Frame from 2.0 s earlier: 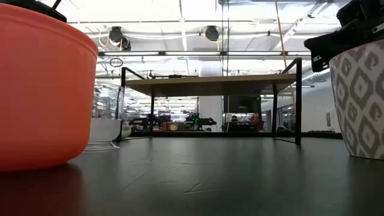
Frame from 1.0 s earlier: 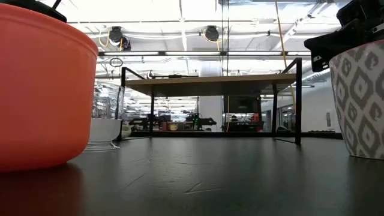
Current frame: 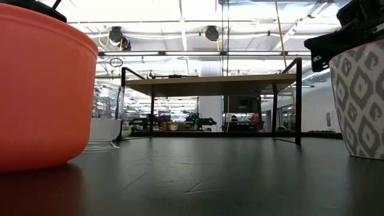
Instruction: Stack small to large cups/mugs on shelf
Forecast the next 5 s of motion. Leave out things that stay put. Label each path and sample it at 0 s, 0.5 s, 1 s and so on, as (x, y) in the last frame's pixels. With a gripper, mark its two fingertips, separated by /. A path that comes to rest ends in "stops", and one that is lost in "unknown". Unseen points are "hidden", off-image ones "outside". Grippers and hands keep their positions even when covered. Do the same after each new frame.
left gripper: (75, 75)/(72, 78) (75, 75)/(72, 78) (75, 75)/(72, 78) (75, 75)/(72, 78) (75, 75)/(72, 78) (77, 71)/(74, 74) (78, 66)/(75, 69) (82, 58)/(79, 61) (85, 48)/(82, 52) (88, 35)/(86, 40) (90, 25)/(88, 30)

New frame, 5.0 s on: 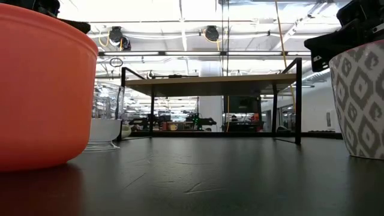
left gripper: (90, 25)/(88, 30) (88, 17)/(87, 23) (85, 10)/(84, 15) (90, 4)/(88, 8) (98, 0)/(96, 3) (101, 3)/(98, 6) (103, 5)/(100, 8) (109, 16)/(105, 18) (123, 28)/(119, 29) (131, 46)/(127, 47) (125, 61)/(121, 61)
right gripper: (305, 41)/(305, 46) (305, 41)/(305, 46) (305, 41)/(305, 46) (305, 42)/(305, 47) (305, 43)/(305, 48) (305, 44)/(306, 48) (305, 44)/(306, 49) (306, 45)/(306, 50) (306, 50)/(307, 55) stops

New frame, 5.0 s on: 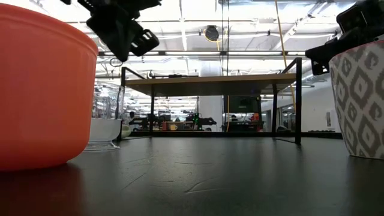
left gripper: (125, 61)/(121, 61) (121, 71)/(116, 70) (127, 71)/(116, 67) (128, 79)/(115, 72) (127, 90)/(113, 83) (127, 91)/(112, 84) (125, 92)/(110, 86) (124, 91)/(109, 86) (124, 103)/(108, 98) stops

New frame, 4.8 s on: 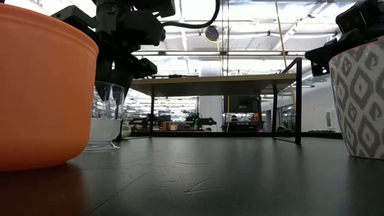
clear glass mug with white contents: (98, 116) (98, 116) (98, 116) (98, 116) (98, 116) (98, 116) (98, 116) (98, 116) (100, 115) (105, 97) (101, 77)
left gripper: (122, 104)/(105, 100) (125, 101)/(110, 97) (126, 94)/(111, 89) (125, 93)/(110, 88) (125, 94)/(110, 89) (126, 95)/(111, 91) (126, 97)/(112, 93) (124, 99)/(113, 97) (122, 101)/(115, 100) (123, 87)/(119, 87) (117, 69)/(113, 68)

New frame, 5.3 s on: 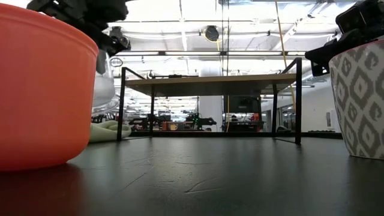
clear glass mug with white contents: (90, 81) (79, 79) (90, 69) (116, 54) (133, 38) (142, 30) (149, 36) (155, 42) (159, 45) (164, 47) (168, 50)
left gripper: (103, 73)/(99, 73) (91, 71)/(87, 71) (97, 62)/(93, 63) (115, 48)/(111, 50) (129, 31)/(126, 33) (140, 23)/(137, 24) (150, 28)/(147, 29) (155, 34)/(152, 35) (157, 37)/(154, 38) (159, 40)/(157, 41) (162, 43)/(159, 43)

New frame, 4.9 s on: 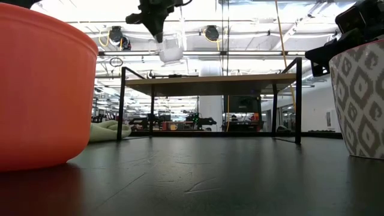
clear glass mug with white contents: (167, 49) (169, 53) (169, 58) (167, 60) (166, 60) (165, 60) stops
left gripper: (161, 42)/(159, 43) (162, 46)/(160, 46) (162, 50)/(160, 51) (160, 53)/(158, 53) (160, 52)/(158, 53) (160, 53)/(157, 53) (161, 51)/(157, 51) (163, 31)/(157, 34) (152, 5)/(148, 7) outside outside

